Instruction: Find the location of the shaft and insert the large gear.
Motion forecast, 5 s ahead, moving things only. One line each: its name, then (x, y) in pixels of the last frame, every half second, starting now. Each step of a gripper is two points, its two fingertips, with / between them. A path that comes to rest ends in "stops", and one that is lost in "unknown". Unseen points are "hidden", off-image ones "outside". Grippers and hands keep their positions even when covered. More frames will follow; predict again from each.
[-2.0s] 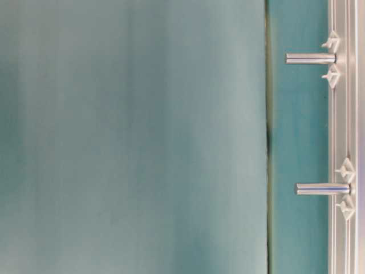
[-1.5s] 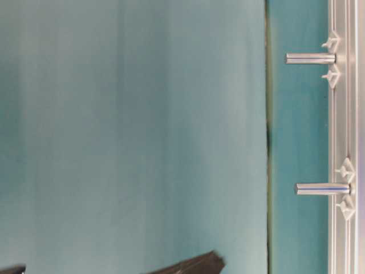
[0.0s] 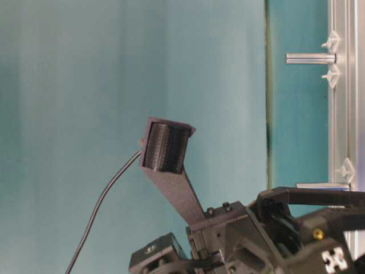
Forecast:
large blue gear: hidden hidden hidden hidden hidden hidden hidden hidden (340, 152) (275, 95) (253, 63)
black robot gripper: outside outside outside outside outside outside outside outside (319, 126)/(298, 127) (271, 94)/(253, 97) (251, 61)/(233, 66)

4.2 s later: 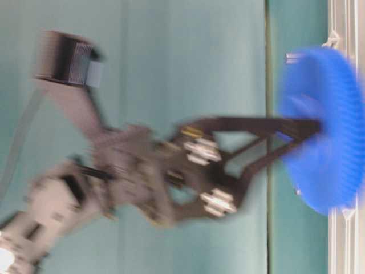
large blue gear: (323, 129) (240, 71) (263, 58) (285, 57) (287, 57) (286, 57) (287, 57) (284, 57) (285, 57) stops
black robot gripper: (319, 126)/(298, 127) (236, 70)/(220, 76) (262, 55)/(243, 59) (287, 53)/(264, 57) (288, 50)/(267, 56) (287, 51)/(267, 56) (287, 50)/(268, 55) (274, 52)/(265, 56) (280, 61)/(268, 62) (284, 63)/(269, 63) (285, 57)/(270, 58)

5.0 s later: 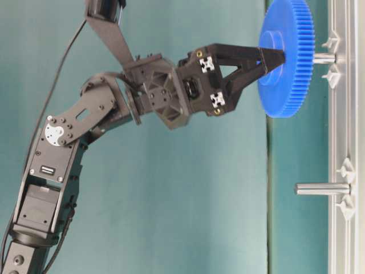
large blue gear: (287, 57) (287, 57) (324, 58) stops
black robot gripper: (285, 56)/(270, 58) (285, 56)/(270, 58) (233, 44)/(222, 48) (213, 73)/(206, 84) (193, 99)/(190, 113) (183, 132)/(186, 144) (178, 167)/(182, 178) (172, 199)/(175, 211) (163, 235)/(164, 250) (157, 261)/(157, 272) outside

